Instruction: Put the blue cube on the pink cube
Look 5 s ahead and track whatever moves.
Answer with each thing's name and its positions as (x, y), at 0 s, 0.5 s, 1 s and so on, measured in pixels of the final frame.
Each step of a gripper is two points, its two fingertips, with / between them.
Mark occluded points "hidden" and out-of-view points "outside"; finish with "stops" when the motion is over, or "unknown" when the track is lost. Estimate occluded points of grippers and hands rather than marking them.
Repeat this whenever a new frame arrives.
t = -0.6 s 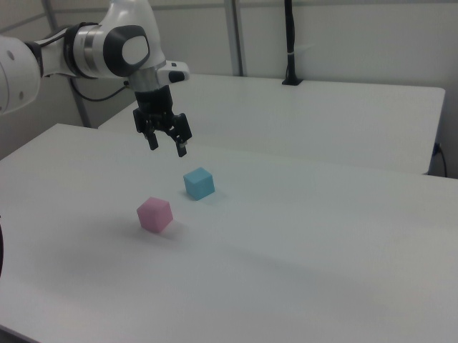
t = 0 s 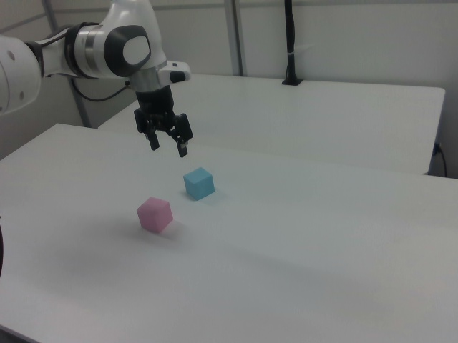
blue cube: (199, 184) (199, 184) (199, 184) (200, 183) (201, 182) (203, 182) (190, 184) (170, 188) (157, 192) (155, 194) (155, 195)
black robot gripper: (156, 149)/(184, 156) (171, 163)/(193, 171) (186, 177)/(202, 186) (193, 181)/(206, 191) (195, 180)/(207, 189) (196, 179)/(208, 188) (182, 180)/(196, 189) (158, 182)/(176, 193) (143, 180)/(164, 191) (141, 172)/(163, 182) (140, 168)/(162, 177)

